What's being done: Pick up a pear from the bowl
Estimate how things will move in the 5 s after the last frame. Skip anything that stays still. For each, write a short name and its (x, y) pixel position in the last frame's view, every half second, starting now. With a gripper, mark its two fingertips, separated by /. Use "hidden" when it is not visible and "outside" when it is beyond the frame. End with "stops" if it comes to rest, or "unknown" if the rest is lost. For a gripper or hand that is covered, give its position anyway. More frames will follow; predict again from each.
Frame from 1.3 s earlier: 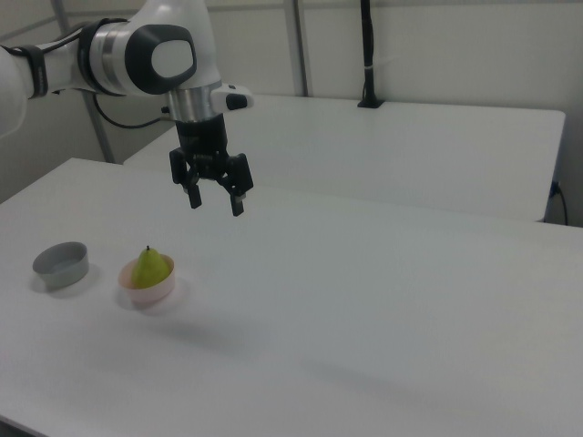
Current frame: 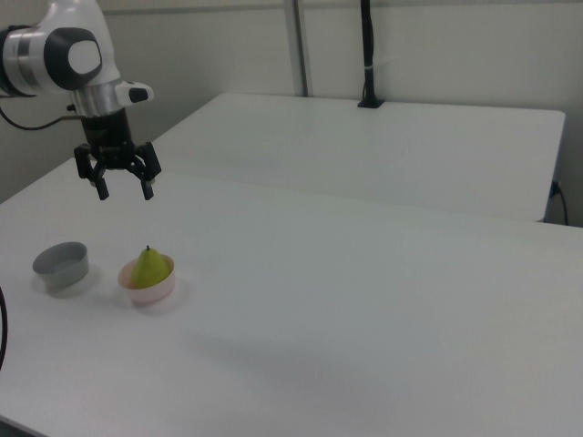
green pear: (150, 270) (150, 270) (150, 270) (150, 249) (149, 225) (176, 229) (215, 246) (250, 263) (253, 279) (252, 288) (251, 293)
gripper: (150, 199)/(109, 199) (149, 228)/(110, 228) (161, 265)/(124, 266) (160, 274)/(131, 276) (161, 231)/(129, 233) (195, 226)/(162, 226) (253, 242)/(219, 239) (265, 270)/(233, 267) (270, 285)/(236, 282) (274, 283)/(232, 279) (261, 226)/(219, 221)

